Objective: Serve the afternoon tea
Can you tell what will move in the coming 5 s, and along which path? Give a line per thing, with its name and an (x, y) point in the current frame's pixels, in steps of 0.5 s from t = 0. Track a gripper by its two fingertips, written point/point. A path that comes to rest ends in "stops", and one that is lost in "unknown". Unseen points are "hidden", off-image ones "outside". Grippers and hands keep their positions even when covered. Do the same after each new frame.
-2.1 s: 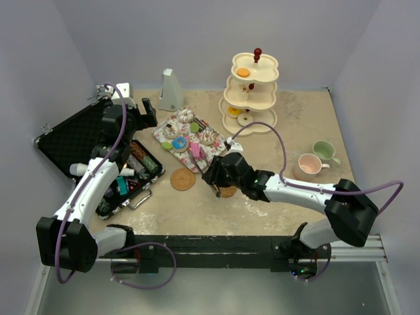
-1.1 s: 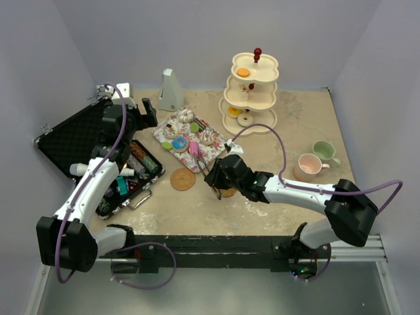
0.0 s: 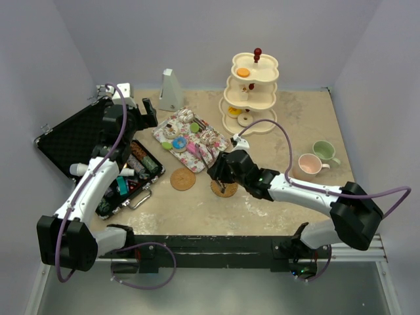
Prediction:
metal tongs: (212, 167) (215, 165) (216, 164) (217, 167) (217, 169) (217, 162) (228, 142) (252, 125) (262, 123) (265, 124) (265, 125)
pink cake slice: (193, 150) (193, 150) (194, 148) (196, 148) (196, 148) (196, 139) (211, 114) (240, 92) (252, 91) (255, 94) (255, 99)
robot's right gripper: (208, 171)/(217, 172) (209, 171)/(218, 171) (213, 173)/(222, 172) (214, 173)/(223, 172) (216, 177)/(223, 175) (218, 176)/(220, 175) (225, 141)/(228, 141) (250, 133)/(253, 133) (261, 129)/(264, 130) (263, 129)/(266, 130) (261, 129)/(270, 131)

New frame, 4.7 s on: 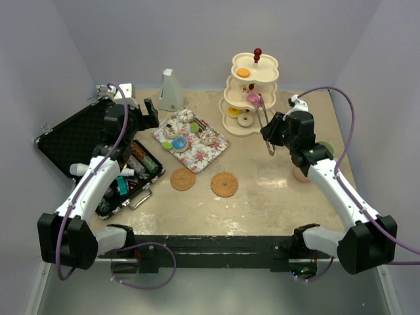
metal tongs: (264, 126) (265, 124) (260, 126) (227, 141) (220, 150) (220, 156) (220, 156) (225, 150) (244, 142) (263, 137) (265, 136)
chocolate-drizzled white donut: (208, 136) (208, 136) (208, 136) (208, 136) (208, 136) (209, 136) (210, 135) (215, 130) (237, 120) (259, 116) (262, 117)
robot's right gripper: (262, 130)/(268, 131) (261, 128)/(271, 131) (259, 130)/(268, 131) (224, 148)/(232, 147) (218, 161)/(229, 160) (217, 161)/(227, 161) (218, 162)/(226, 162) (225, 153)/(232, 153) (243, 145)/(250, 146) (262, 142)/(269, 144) (262, 141)/(269, 143)

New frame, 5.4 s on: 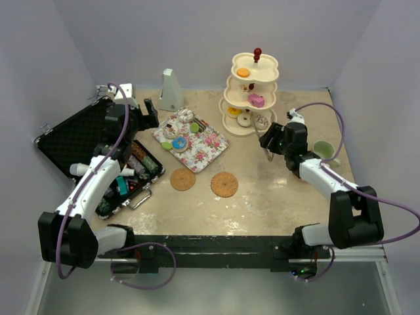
metal tongs: (265, 135) (251, 145) (234, 155) (207, 162) (200, 159) (198, 156) (214, 145) (232, 140) (253, 139) (266, 136) (266, 131)
blue frosted donut: (180, 144) (180, 144) (180, 144) (180, 144) (180, 144) (182, 140) (199, 124) (218, 117) (244, 115) (259, 114) hidden
robot's right gripper: (261, 139)/(271, 142) (263, 139)/(273, 142) (234, 158)/(243, 159) (206, 167)/(214, 166) (197, 163)/(205, 162) (196, 165)/(202, 164) (202, 152)/(208, 152) (231, 144)/(237, 146) (253, 140)/(258, 142) (264, 139)/(270, 141) (264, 134)/(269, 136)

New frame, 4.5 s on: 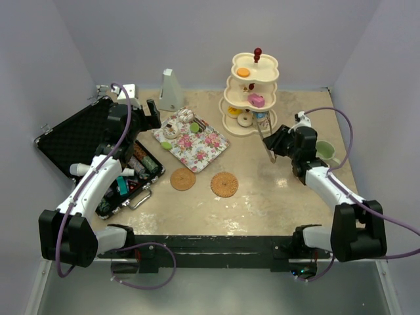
metal tongs: (266, 136) (266, 130) (265, 127) (264, 125) (266, 127) (263, 136) (241, 147) (221, 148) (215, 142) (212, 139) (213, 139)
robot's right gripper: (265, 139)/(270, 141) (264, 133)/(269, 135) (262, 129)/(268, 131) (261, 127)/(269, 131) (263, 127)/(271, 130) (263, 138)/(271, 141) (237, 151)/(245, 152) (222, 156)/(229, 157) (217, 149)/(223, 150) (214, 148)/(219, 148) (215, 146)/(218, 146)

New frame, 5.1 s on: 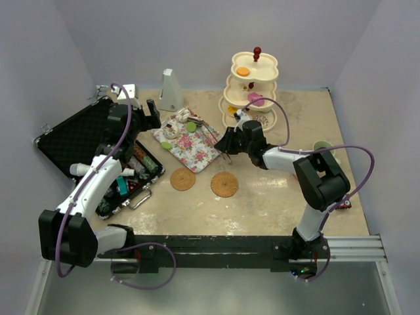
metal tongs: (213, 140) (218, 129) (211, 148) (220, 183) (220, 185) (220, 186) (218, 182) (213, 173) (201, 139) (220, 140) (214, 148)
layered chocolate cake slice: (195, 120) (205, 117) stops
robot's left gripper: (135, 114)/(158, 112) (135, 114)/(158, 112) (135, 114)/(158, 112) (135, 114)/(159, 112) (145, 115)/(168, 116) (147, 116)/(170, 117) (147, 117)/(170, 117) (151, 114)/(174, 116) (186, 116)/(198, 131) (197, 125)/(202, 142) (181, 121)/(197, 129)
robot's right gripper: (215, 146)/(218, 146) (220, 135)/(223, 135) (222, 140)/(226, 140) (214, 145)/(223, 145) (214, 153)/(229, 152) (212, 156)/(227, 155) (216, 157)/(222, 156) (216, 139)/(221, 139) (213, 109)/(217, 108) (212, 103)/(212, 103) (219, 121)/(235, 119)

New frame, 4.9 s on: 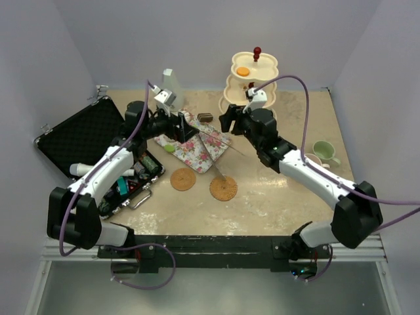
metal tongs: (215, 148) (214, 147) (212, 135) (211, 120) (206, 115) (199, 122) (198, 125) (203, 127) (208, 145) stops
robot's left gripper: (184, 121)/(199, 130) (159, 115)/(179, 116) (158, 115)/(178, 116) (159, 110)/(179, 114) (192, 119)/(200, 134) (204, 130)/(204, 139) (206, 139)/(206, 139) (208, 141)/(208, 141) (209, 161)/(209, 161) stops
robot's right gripper: (219, 117)/(235, 116) (203, 135)/(217, 128) (206, 146)/(211, 142) (206, 125)/(206, 125) (194, 107)/(194, 107) (188, 115)/(188, 114) (187, 119)/(190, 114) (213, 120)/(222, 100) (214, 136)/(215, 111) (202, 150)/(197, 125) (198, 148)/(196, 130)

